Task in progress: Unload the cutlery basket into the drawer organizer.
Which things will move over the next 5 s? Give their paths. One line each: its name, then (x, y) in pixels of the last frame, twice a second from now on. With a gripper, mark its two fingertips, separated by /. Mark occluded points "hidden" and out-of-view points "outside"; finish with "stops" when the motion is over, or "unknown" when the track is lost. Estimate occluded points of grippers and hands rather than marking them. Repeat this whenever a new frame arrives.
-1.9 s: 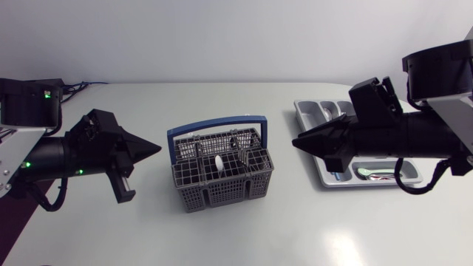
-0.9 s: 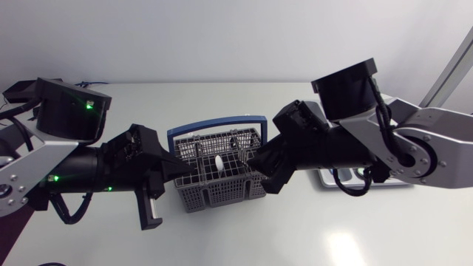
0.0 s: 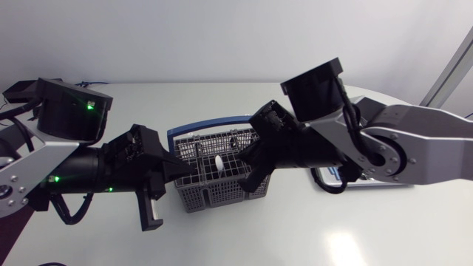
metal fork: (234, 155) (234, 155) (249, 157) (258, 149) (269, 138) (275, 140) (280, 141) (286, 144) (290, 146) (293, 143) (296, 137)
robot's left gripper: (194, 177)/(195, 183) (208, 193)/(209, 199) (218, 190)/(220, 195) (223, 187)/(225, 193) (238, 176)/(241, 183) (251, 180)/(256, 197) (248, 175)/(254, 195) (248, 170)/(254, 191) (258, 179)/(263, 201) (265, 191)/(266, 198) (265, 204)/(265, 209)
robot's right gripper: (238, 158)/(239, 157) (241, 150)/(241, 150) (246, 149)/(246, 149) (256, 136)/(256, 136) (268, 125)/(268, 125) (276, 126)/(276, 126) (282, 128)/(282, 128) (287, 134)/(287, 134) (289, 134)/(289, 134) (297, 132)/(297, 132) (335, 127)/(329, 104)

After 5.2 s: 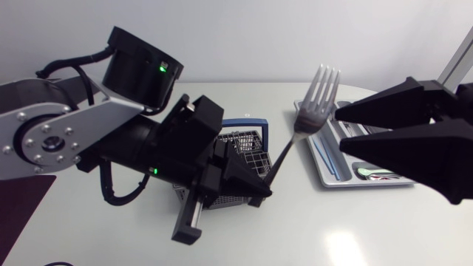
metal fork: (297, 134) (297, 122) (299, 129) (307, 128) (330, 121) (352, 115) (370, 109) (370, 109) (359, 114) (349, 124) (347, 125)
robot's left gripper: (267, 201)/(267, 206) (271, 195)/(271, 200) (274, 199)/(274, 204) (273, 197)/(273, 202) (253, 146)/(261, 167) (228, 135)/(241, 159) (215, 136)/(229, 163) (209, 140)/(223, 169) stops
robot's right gripper: (335, 145)/(331, 115) (302, 168)/(308, 133) (275, 157)/(283, 137) (274, 153)/(275, 151) (300, 144)/(300, 144) (348, 116)/(348, 116) (375, 102)/(375, 102) (367, 118)/(367, 118) (357, 122)/(357, 122) (347, 128)/(355, 127) (349, 110)/(370, 106)

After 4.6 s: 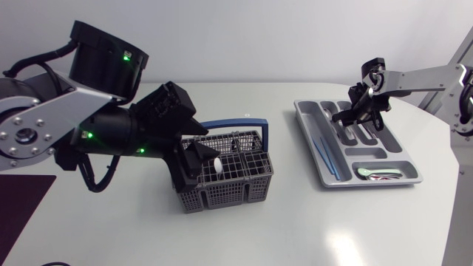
small white spoon: (220, 171) hidden hidden hidden hidden hidden (211, 163) (211, 163) (211, 163) (210, 160) (208, 154)
gray cutlery basket with blue handle: (220, 166) (220, 166) (220, 166) (219, 165) (217, 161) (214, 159) stops
robot's left gripper: (207, 138)/(221, 168) (208, 139)/(221, 173) (209, 154)/(226, 183) (200, 158)/(223, 175) (197, 149)/(220, 162) (192, 149)/(215, 164) (195, 157)/(218, 173) (204, 157)/(223, 171) (210, 161)/(219, 167) (211, 160)/(215, 162) (209, 152)/(212, 154)
robot's right gripper: (345, 127)/(358, 124) (346, 111)/(368, 106) (333, 129)/(357, 122) (324, 143)/(347, 134) (308, 151)/(330, 140) (287, 164)/(307, 145) stops

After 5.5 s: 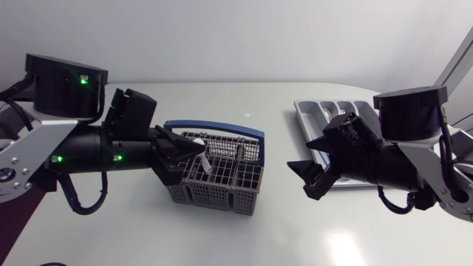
small white spoon: (203, 155) (198, 142) (230, 152) (273, 168) (280, 178) (282, 182) (282, 188) (316, 178) (358, 163) (385, 155) (387, 157)
robot's left gripper: (203, 154)/(206, 157) (197, 144)/(200, 147) (238, 154)/(240, 158) (273, 163)/(276, 167) (283, 173)/(285, 176) (285, 176)/(287, 179) (283, 174)/(289, 182) (240, 118)/(258, 135) (216, 131)/(232, 151) (198, 136)/(214, 156) (183, 133)/(198, 154)
robot's right gripper: (286, 166)/(307, 146) (288, 162)/(309, 141) (291, 173)/(307, 148) (288, 189)/(298, 157) (282, 195)/(288, 170) (278, 192)/(280, 183) (279, 190)/(279, 189) (322, 177)/(322, 177) (361, 167)/(361, 167) (383, 154)/(383, 154) (388, 156)/(388, 156)

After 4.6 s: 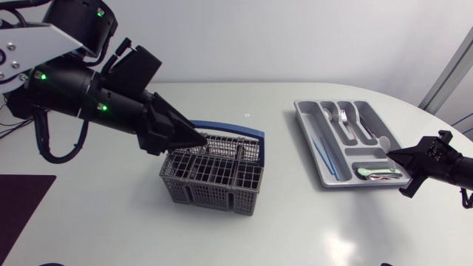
small white spoon: (388, 154) (387, 157) (378, 168) (375, 173) hidden hidden hidden hidden hidden hidden (375, 173)
gray cutlery basket with blue handle: (213, 168) (213, 168) (213, 168) (213, 168) (213, 168) (213, 168) (214, 164) (216, 158) (219, 152) stops
robot's left gripper: (194, 134)/(209, 155) (182, 135)/(197, 156) (180, 139)/(194, 161) (153, 139)/(167, 160) (141, 169)/(153, 191) (139, 174)/(152, 195) (149, 176)/(161, 196) (169, 176)/(180, 197) (179, 173)/(190, 194) (179, 171)/(190, 191) (140, 145)/(158, 169)
robot's right gripper: (385, 156)/(386, 156) (384, 160)/(384, 160) (380, 171)/(382, 166) (376, 163)/(385, 148) (313, 168)/(322, 150) (277, 190)/(285, 171) (262, 202)/(270, 183) (251, 195)/(260, 179) (258, 173)/(268, 160) (259, 173)/(269, 159) (283, 160)/(305, 135)

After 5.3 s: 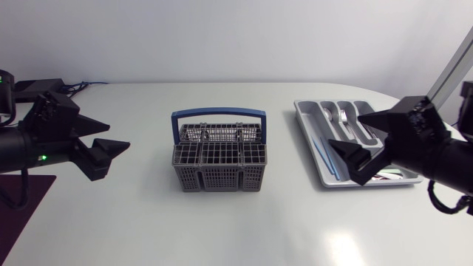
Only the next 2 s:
robot's left gripper: (113, 133)/(137, 156) (78, 121)/(112, 137) (57, 126)/(99, 140) (59, 152)/(101, 160) (63, 166)/(104, 169)
robot's right gripper: (324, 144)/(355, 120) (363, 149)/(401, 132) (383, 144)/(429, 132) (377, 157)/(423, 152) (373, 164)/(415, 163)

